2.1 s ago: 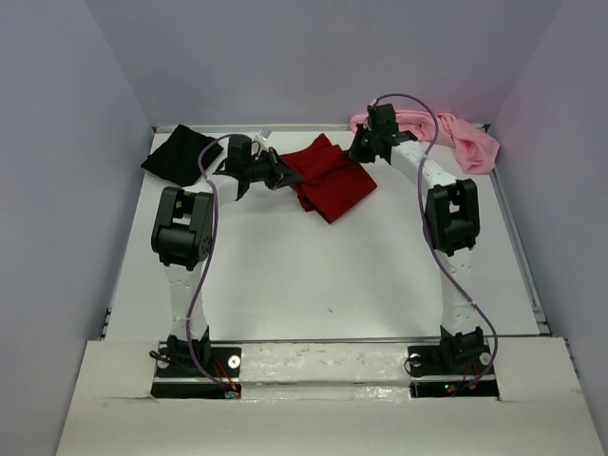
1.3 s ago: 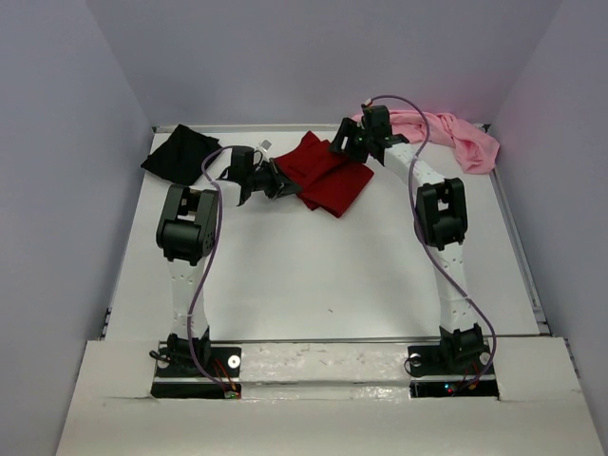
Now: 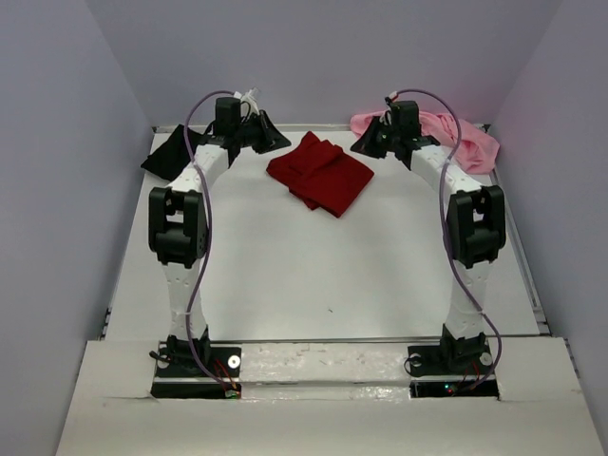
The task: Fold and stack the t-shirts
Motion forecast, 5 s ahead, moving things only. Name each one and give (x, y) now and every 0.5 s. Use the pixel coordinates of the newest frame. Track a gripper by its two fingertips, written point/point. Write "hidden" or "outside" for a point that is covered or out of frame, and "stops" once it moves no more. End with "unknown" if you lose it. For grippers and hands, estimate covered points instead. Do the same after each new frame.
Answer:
red t-shirt: (322, 175) (322, 175) (322, 175) (323, 177) (334, 189) (336, 216) (337, 226) stops
robot's left gripper: (290, 143)/(290, 143) (286, 171)/(286, 171) (286, 169)/(286, 169) (285, 169)/(285, 169) (303, 185)/(303, 185) (308, 199)/(308, 199) (298, 206)/(298, 206) (316, 200)/(316, 200) (332, 218)/(332, 218) (342, 226)/(342, 226) (347, 235)/(347, 235)
robot's right gripper: (351, 148)/(351, 148) (339, 170)/(339, 170) (338, 177)/(338, 177) (341, 185)/(341, 185) (344, 201)/(344, 201) (346, 240)/(346, 240) (359, 261)/(359, 261) (355, 250)/(355, 250) (358, 249)/(358, 249) (349, 229)/(349, 229) (345, 223)/(345, 223)

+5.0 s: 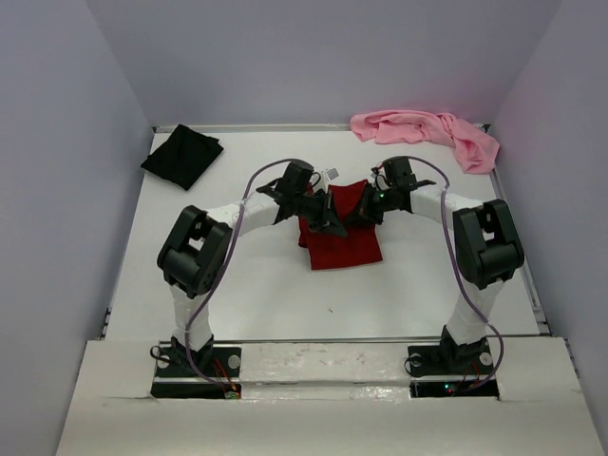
robot's left gripper: (347, 235)/(347, 235) (341, 252)/(341, 252) (342, 251)/(342, 251) (342, 252)/(342, 252) (341, 252)/(341, 252) (345, 218)/(345, 218) (313, 193)/(334, 190) (294, 208)/(314, 201) (294, 214)/(313, 209) stops
robot's right gripper: (345, 223)/(345, 223) (345, 221)/(345, 221) (345, 221)/(345, 221) (349, 212)/(349, 212) (352, 205)/(352, 205) (356, 175)/(357, 176) (358, 169)/(369, 177) (359, 196)/(370, 204) (360, 201)/(370, 208) (360, 209)/(369, 215) (360, 207)/(368, 213)

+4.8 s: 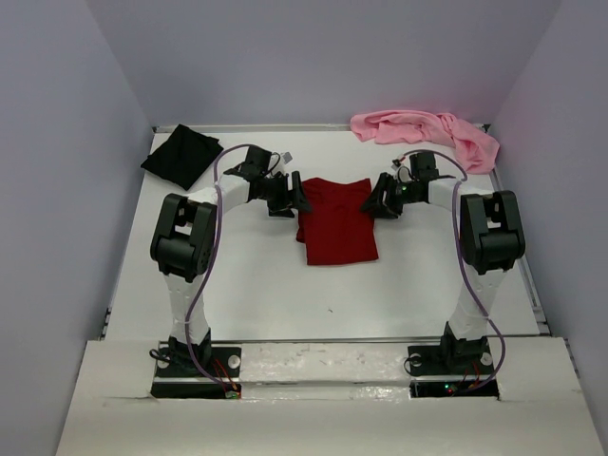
red t-shirt: (337, 221) (337, 221) (337, 221) (338, 222) (340, 222) (340, 221) (337, 203) (337, 195) stops
robot's left gripper: (296, 215)/(312, 210) (300, 216)/(311, 212) (306, 215)/(310, 214) (309, 215)/(309, 215) (309, 216)/(310, 215) (311, 212)/(311, 212) (316, 170)/(317, 170) (316, 189)/(323, 185) (317, 181)/(327, 175) (303, 169)/(319, 165) (334, 174)/(334, 174)
robot's right gripper: (360, 209)/(369, 215) (360, 208)/(367, 213) (362, 209)/(362, 209) (362, 210)/(362, 210) (365, 203)/(365, 203) (365, 203)/(365, 203) (365, 181)/(365, 181) (362, 185)/(362, 185) (369, 182)/(369, 182) (371, 182)/(371, 182) (376, 172)/(385, 177)

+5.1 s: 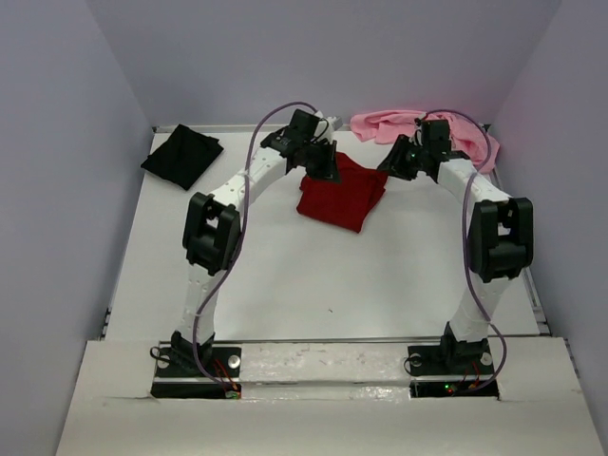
red t-shirt: (340, 192) (340, 192) (339, 193) (338, 194) (336, 222) (324, 263) stops
robot's left gripper: (339, 181)/(339, 181) (335, 197)/(335, 197) (330, 197)/(330, 197) (320, 208)/(320, 208) (324, 240)/(324, 240) (302, 278)/(302, 278) (306, 269)/(306, 269) (311, 245)/(311, 245) (313, 230)/(313, 230) (299, 225)/(299, 225) (294, 225)/(294, 225)
robot's right gripper: (379, 169)/(386, 172) (372, 172)/(372, 172) (354, 191)/(354, 191) (354, 194)/(354, 194) (346, 211)/(346, 211) (367, 248)/(367, 248) (350, 233)/(350, 233) (339, 229)/(339, 229) (342, 262)/(342, 262) (342, 277)/(342, 277) (337, 285)/(337, 285)

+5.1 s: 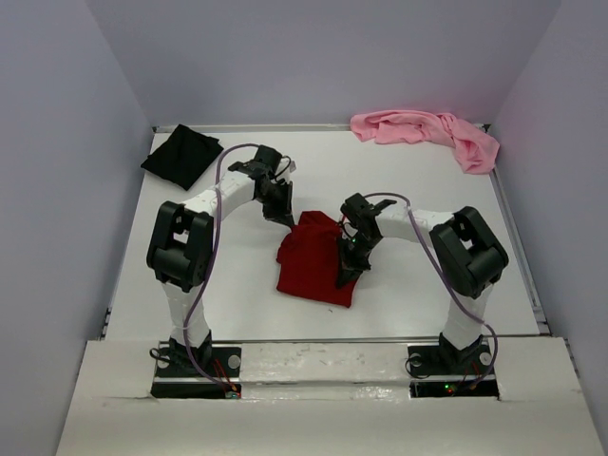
robot's left gripper: (293, 225)/(293, 225) (283, 222)/(291, 222) (276, 237)/(291, 235) (284, 239)/(296, 236) (291, 235)/(303, 232) (294, 237)/(303, 232) (296, 227)/(304, 221) (297, 209)/(304, 202) (296, 205)/(304, 198) (295, 211)/(304, 204) (309, 231)/(317, 223)

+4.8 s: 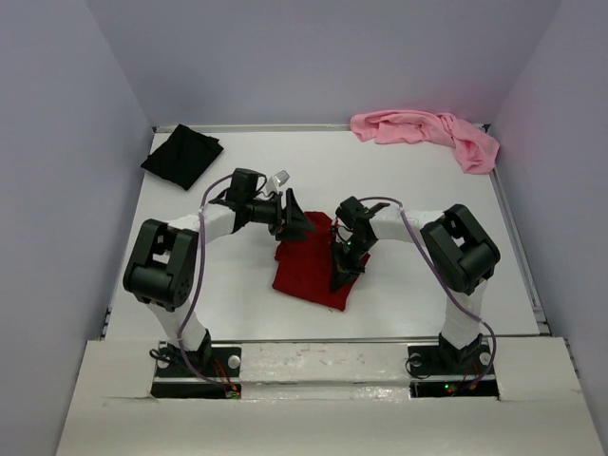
red t-shirt: (319, 261) (319, 261) (319, 261) (319, 261) (319, 261) (319, 261) (319, 261) (320, 261) (323, 259) (331, 252) (334, 249)
robot's left gripper: (306, 236)/(315, 228) (312, 235)/(319, 226) (315, 231)/(323, 223) (315, 220)/(324, 212) (305, 223)/(316, 216) (303, 259)/(313, 251) (311, 267)/(311, 267) (306, 284)/(306, 284) (307, 284)/(307, 284) (323, 270)/(323, 270) (325, 268)/(325, 268)
robot's right gripper: (332, 290)/(332, 290) (332, 290)/(332, 290) (332, 290)/(332, 290) (332, 290)/(332, 290) (332, 290)/(332, 290) (332, 290)/(332, 290) (332, 290)/(332, 290) (332, 290)/(332, 290) (327, 243)/(327, 243) (342, 253)/(342, 253) (336, 250)/(336, 250)

